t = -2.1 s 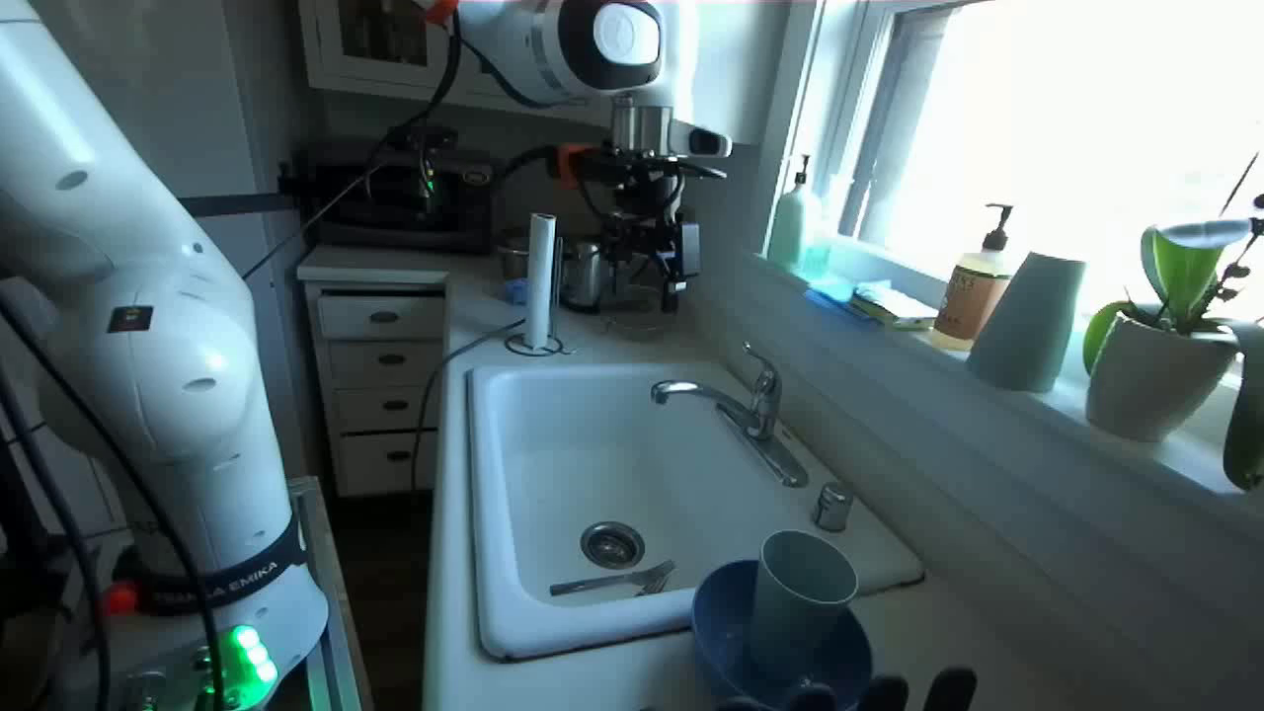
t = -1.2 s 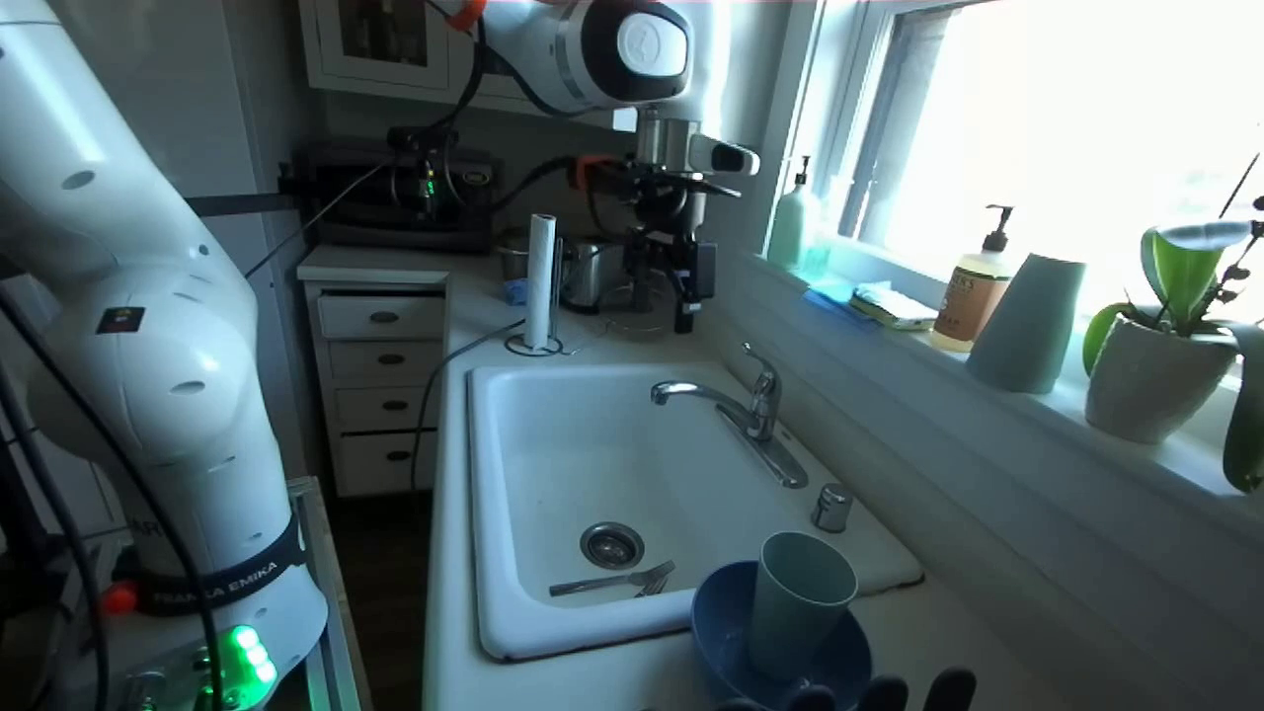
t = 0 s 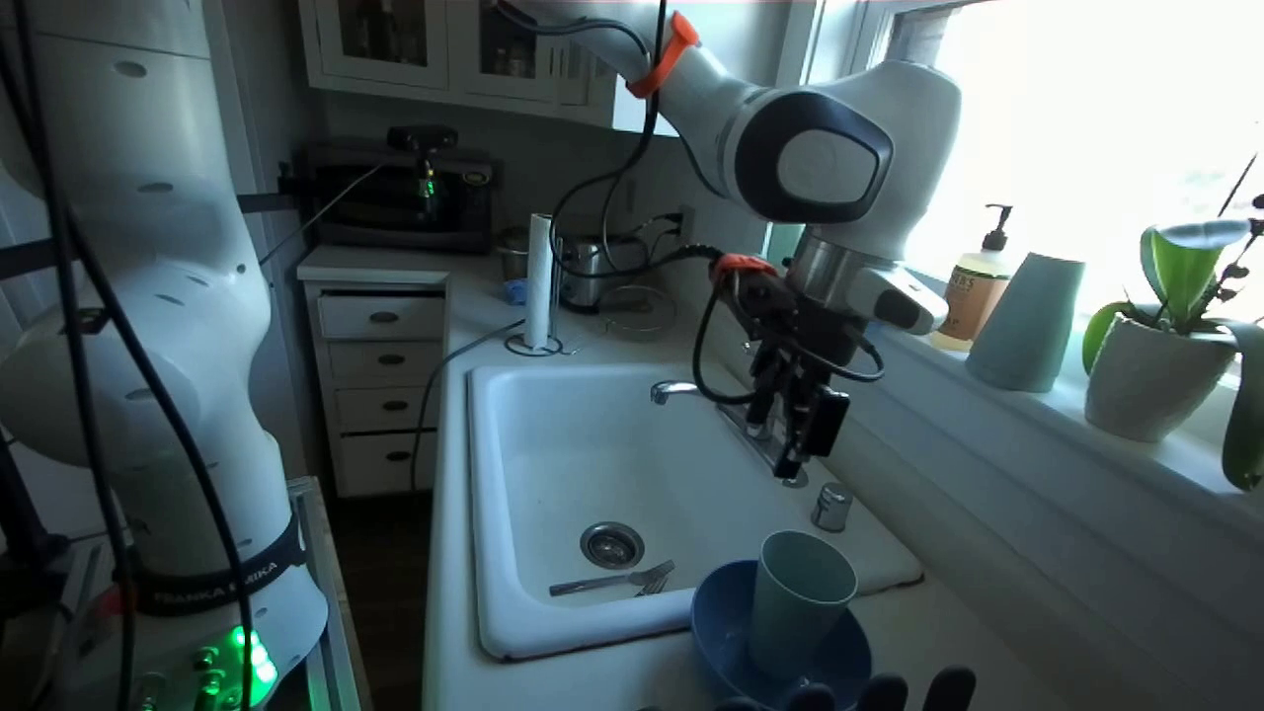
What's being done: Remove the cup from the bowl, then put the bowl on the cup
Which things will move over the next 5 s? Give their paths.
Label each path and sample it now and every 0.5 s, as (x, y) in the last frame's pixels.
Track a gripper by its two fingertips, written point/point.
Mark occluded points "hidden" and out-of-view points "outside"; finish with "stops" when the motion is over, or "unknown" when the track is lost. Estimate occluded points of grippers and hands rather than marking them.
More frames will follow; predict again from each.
light green cup: (800, 604) (800, 604) (800, 604) (802, 606) (825, 549) (850, 488) (853, 449) (887, 468) (921, 517) (928, 549) (924, 573)
blue bowl: (780, 642) (780, 642) (780, 642) (780, 642) (798, 638) (818, 635) (822, 634) (822, 634) (822, 634) (810, 638) (794, 644)
gripper: (783, 477)/(756, 427) (811, 530)/(777, 472) (801, 575)/(775, 520) (788, 568)/(779, 545) (800, 548)/(799, 545) (832, 455)/(830, 452) (833, 397)/(831, 395) (861, 418)/(859, 416) (908, 469)/(905, 467) (905, 503)/(902, 501) (909, 517)/(906, 515)

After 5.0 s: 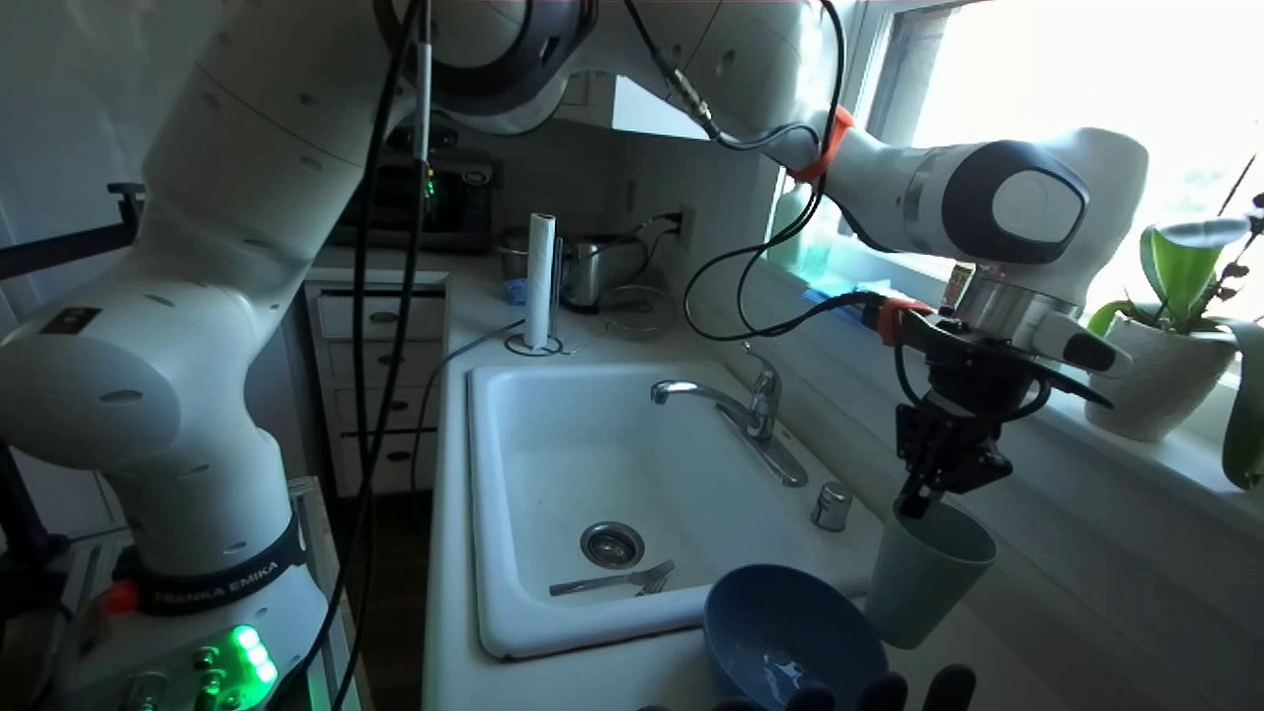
light green cup: (924, 573) (911, 601) stops
gripper: (909, 517)/(906, 515) (897, 545)/(894, 542) (903, 551)/(901, 549) (914, 560)/(895, 535) (914, 529)/(881, 481) (887, 489)/(857, 442) (882, 512)/(852, 460) (863, 530)/(827, 479) (787, 550)/(756, 496) (758, 588)/(732, 524) (759, 603)/(733, 537)

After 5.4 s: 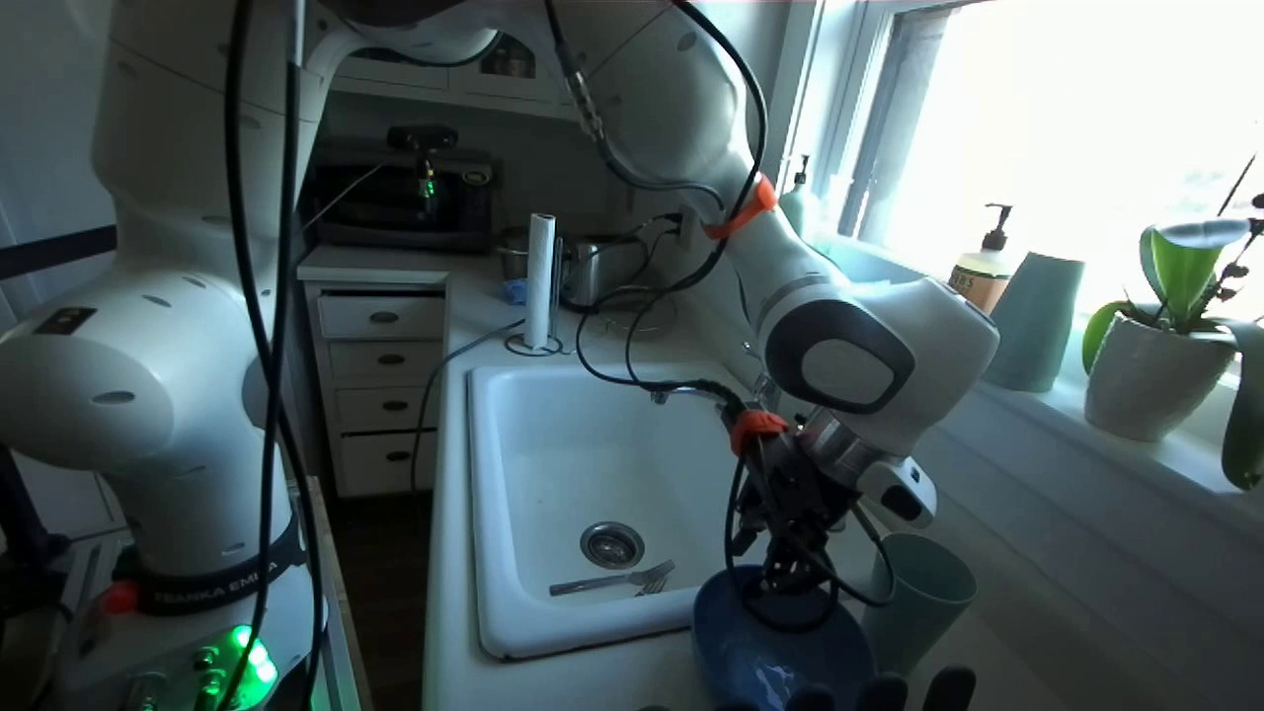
blue bowl: (782, 644) (782, 643) (784, 634) (798, 588) (812, 542) (819, 538) (869, 528) (914, 524) (947, 528) (957, 535) (972, 542)
gripper: (750, 597)/(733, 557) (741, 585)/(738, 578) (744, 573)/(742, 570) (718, 543)/(716, 540) (747, 476)/(745, 474) (755, 477)/(752, 474) (800, 471)/(797, 469) (843, 468)/(840, 466) (868, 475)/(865, 473) (876, 481)/(873, 479) (892, 485)/(880, 478)

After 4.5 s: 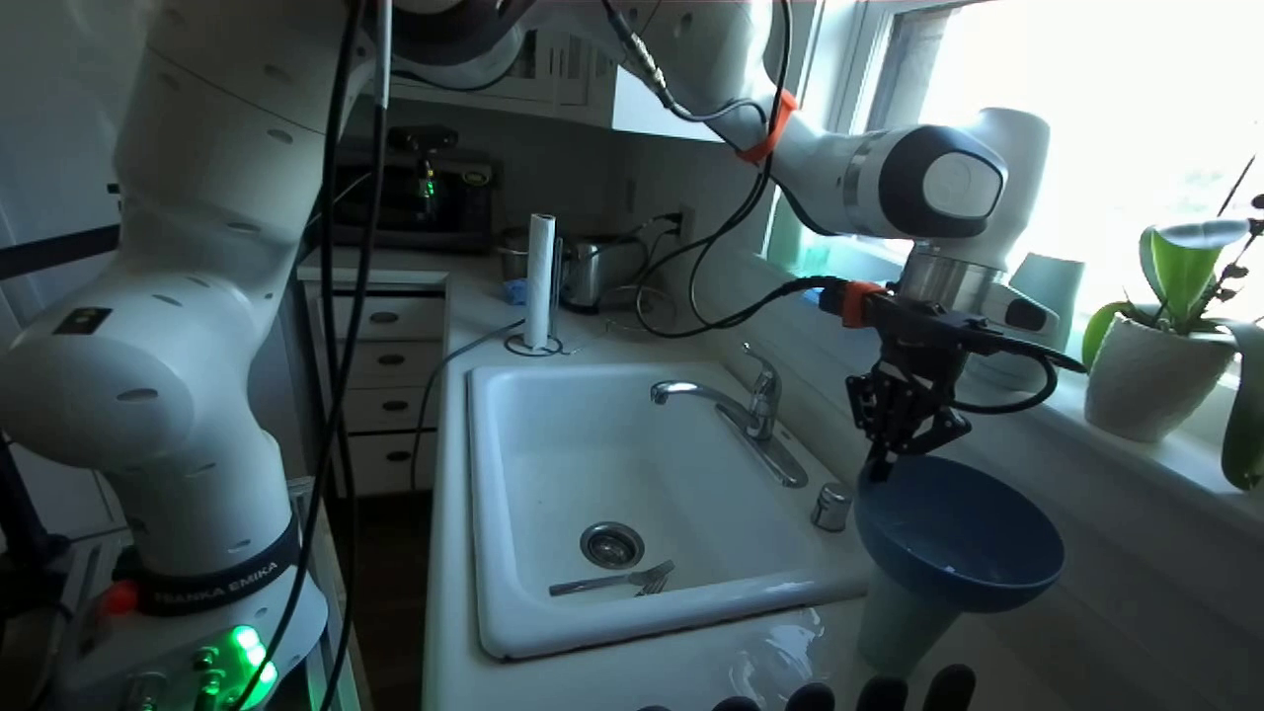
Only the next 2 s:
gripper: (877, 481)/(874, 479) (894, 486)/(879, 477) (913, 490)/(867, 463) (939, 478)/(866, 439) (983, 391)/(902, 356)

